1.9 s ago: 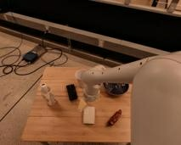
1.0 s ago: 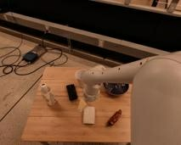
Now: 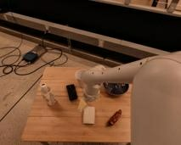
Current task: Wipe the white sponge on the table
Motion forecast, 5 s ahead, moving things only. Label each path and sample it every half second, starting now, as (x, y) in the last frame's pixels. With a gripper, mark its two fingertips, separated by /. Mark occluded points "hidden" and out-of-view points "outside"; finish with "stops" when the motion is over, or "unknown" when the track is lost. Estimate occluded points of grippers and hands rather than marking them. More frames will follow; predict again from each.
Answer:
white sponge: (89, 115) (89, 115) (89, 115) (89, 115) (89, 115) (89, 115) (89, 115) (89, 115) (93, 113) (94, 107) (89, 103)
robot's right gripper: (81, 113)/(95, 102) (81, 113)/(95, 102) (81, 113)/(95, 102) (81, 113)/(95, 102) (82, 114)/(97, 104) (81, 116)/(97, 107) (83, 116)/(95, 110) (89, 114)/(91, 114) (93, 112)/(94, 111) (95, 105)/(96, 104) (89, 101)/(90, 100)

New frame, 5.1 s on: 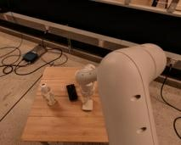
white sponge: (87, 103) (81, 106) (82, 113) (86, 117) (92, 116) (96, 113) (99, 107) (97, 101) (91, 99) (86, 103) (82, 107)
robot's right gripper: (88, 101)/(89, 100) (82, 104)/(83, 104) (80, 111)/(81, 110) (86, 115)/(87, 115) (95, 114)/(96, 113) (101, 110)/(102, 110) (102, 104)/(103, 104) (99, 99)/(100, 98) (92, 97)/(93, 96) (85, 101)/(85, 101) (81, 107)/(82, 106)

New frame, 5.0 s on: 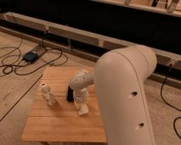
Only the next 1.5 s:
white sponge: (82, 107) (87, 114) (92, 115) (96, 112)
robot's right gripper: (81, 107)/(82, 106) (87, 114)/(88, 113) (90, 116)/(97, 111) (88, 113)/(103, 105)

